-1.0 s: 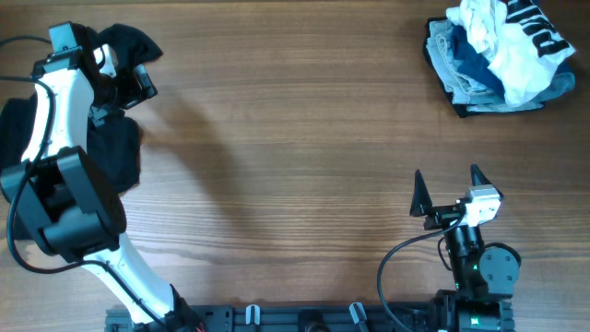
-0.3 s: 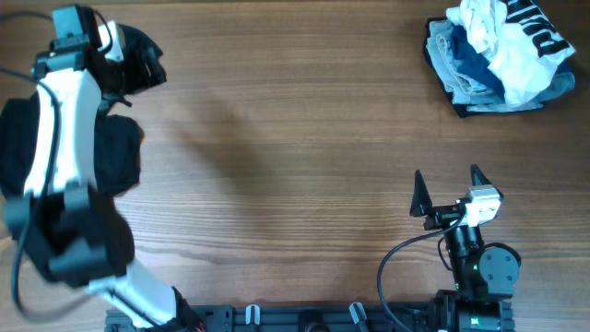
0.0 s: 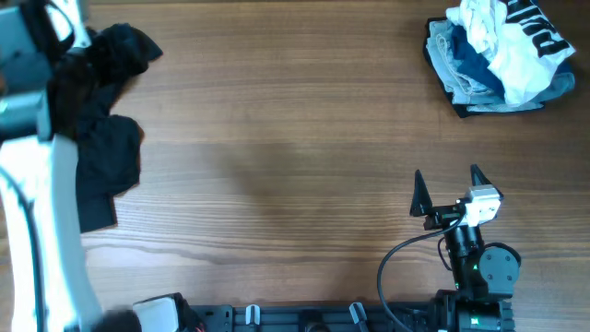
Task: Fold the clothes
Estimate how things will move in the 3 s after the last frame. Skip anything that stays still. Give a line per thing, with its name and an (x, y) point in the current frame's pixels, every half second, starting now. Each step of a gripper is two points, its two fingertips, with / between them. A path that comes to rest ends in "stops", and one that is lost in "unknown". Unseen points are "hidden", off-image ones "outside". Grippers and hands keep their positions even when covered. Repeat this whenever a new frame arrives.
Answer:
robot's left gripper: (87, 53)/(141, 38) (94, 91)/(152, 87) (134, 162)/(183, 160) (145, 176)/(192, 175) stops

